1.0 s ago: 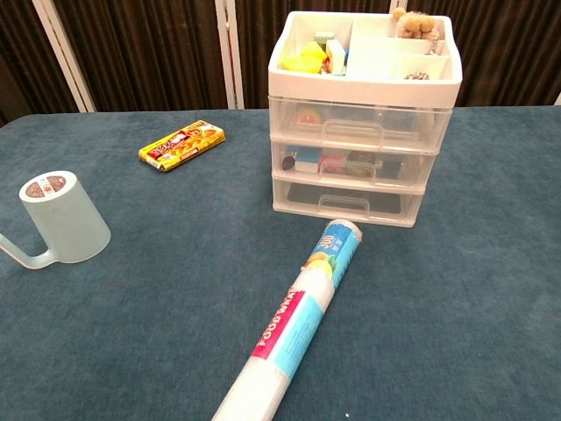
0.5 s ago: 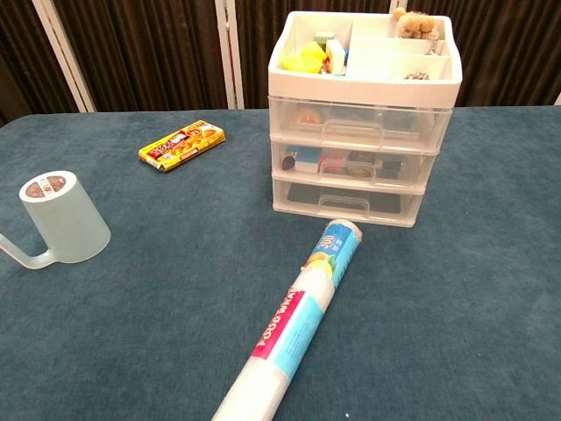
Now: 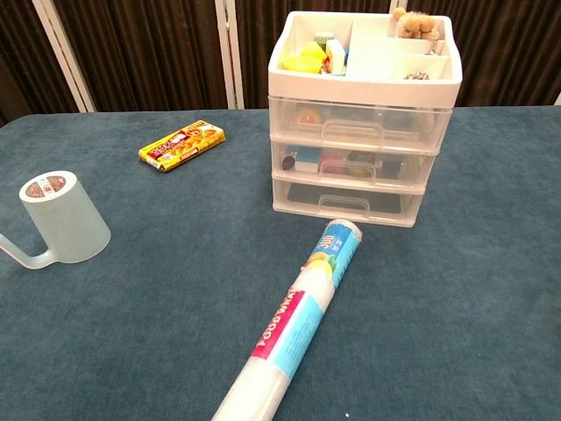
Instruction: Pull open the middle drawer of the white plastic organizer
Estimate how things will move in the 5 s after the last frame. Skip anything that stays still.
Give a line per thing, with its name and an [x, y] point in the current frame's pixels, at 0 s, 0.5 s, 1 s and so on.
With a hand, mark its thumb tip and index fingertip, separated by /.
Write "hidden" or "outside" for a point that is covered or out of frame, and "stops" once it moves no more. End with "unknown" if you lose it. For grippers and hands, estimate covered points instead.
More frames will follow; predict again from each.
white plastic organizer: [360, 118] [360, 118] [360, 118] [360, 118] [360, 118] [359, 118] [352, 117] [349, 119] [340, 126] stops
clear plastic drawer: [359, 125] [359, 125] [359, 125] [359, 125] [359, 125] [357, 124] [350, 121] [345, 125] [332, 144] [330, 149] [330, 149]
black robot hand: outside [501, 177]/[443, 146] [406, 165]/[376, 147] [371, 151]/[353, 139] [350, 141]/[335, 133] [337, 138]/[324, 133] [326, 128]/[315, 128] [321, 132]/[309, 133] [311, 162]/[293, 158] [306, 184]/[289, 173] [327, 190]/[307, 167]

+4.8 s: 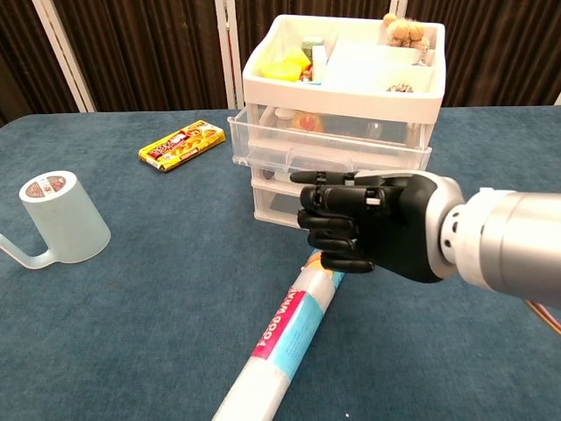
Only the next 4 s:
clear plastic drawer: [330, 149] [330, 149] [330, 149] [327, 151] [321, 159] [319, 168] [318, 174] stops
black robot hand: [304, 195]/[290, 177] [362, 183]/[332, 151] [402, 170]/[364, 130] [400, 165]/[362, 143] [381, 174]/[344, 179] [383, 195]/[347, 170] [396, 200]/[362, 149] [414, 189]/[381, 125] outside

